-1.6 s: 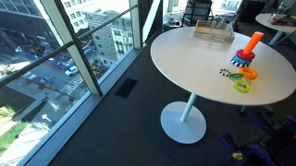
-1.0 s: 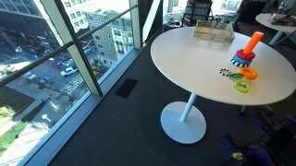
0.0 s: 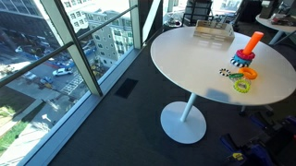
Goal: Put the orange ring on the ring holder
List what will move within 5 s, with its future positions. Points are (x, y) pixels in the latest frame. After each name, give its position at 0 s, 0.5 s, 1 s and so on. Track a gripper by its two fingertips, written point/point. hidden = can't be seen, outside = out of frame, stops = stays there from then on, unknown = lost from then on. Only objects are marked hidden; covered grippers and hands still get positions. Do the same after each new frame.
gripper: (294, 9)/(266, 18) (276, 22)/(250, 26) (269, 36)/(246, 39) (274, 46)/(252, 48) (276, 51)/(255, 52) (276, 52)/(255, 52) (279, 54)/(258, 54) (275, 62)/(255, 61) (274, 68)/(254, 67) (272, 71)/(252, 70) (268, 74)/(249, 73)

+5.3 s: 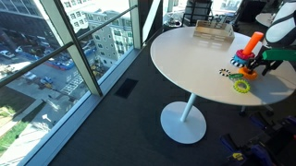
orange ring: (248, 73) (248, 70) (254, 59) (259, 46) (259, 35) (259, 28) (259, 27) (260, 29) (261, 31) (260, 32) (255, 32)
gripper: (263, 75)/(250, 74) (256, 73)/(252, 72) (260, 61)/(258, 61) (266, 49)/(263, 49) (266, 37)/(263, 37) (265, 30)/(262, 29) (266, 29)/(263, 28) (268, 31)/(265, 31) (268, 33)/(266, 33) (267, 34)/(264, 33) (273, 35)/(259, 33)

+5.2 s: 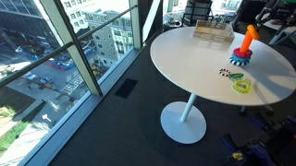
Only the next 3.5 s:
orange ring: (253, 32) (248, 47) (247, 49) stops
gripper: (276, 34)/(258, 32) (277, 34)/(257, 31) (279, 35)/(259, 33) (285, 33)/(265, 32) (294, 31)/(272, 33) outside/(286, 37) outside outside

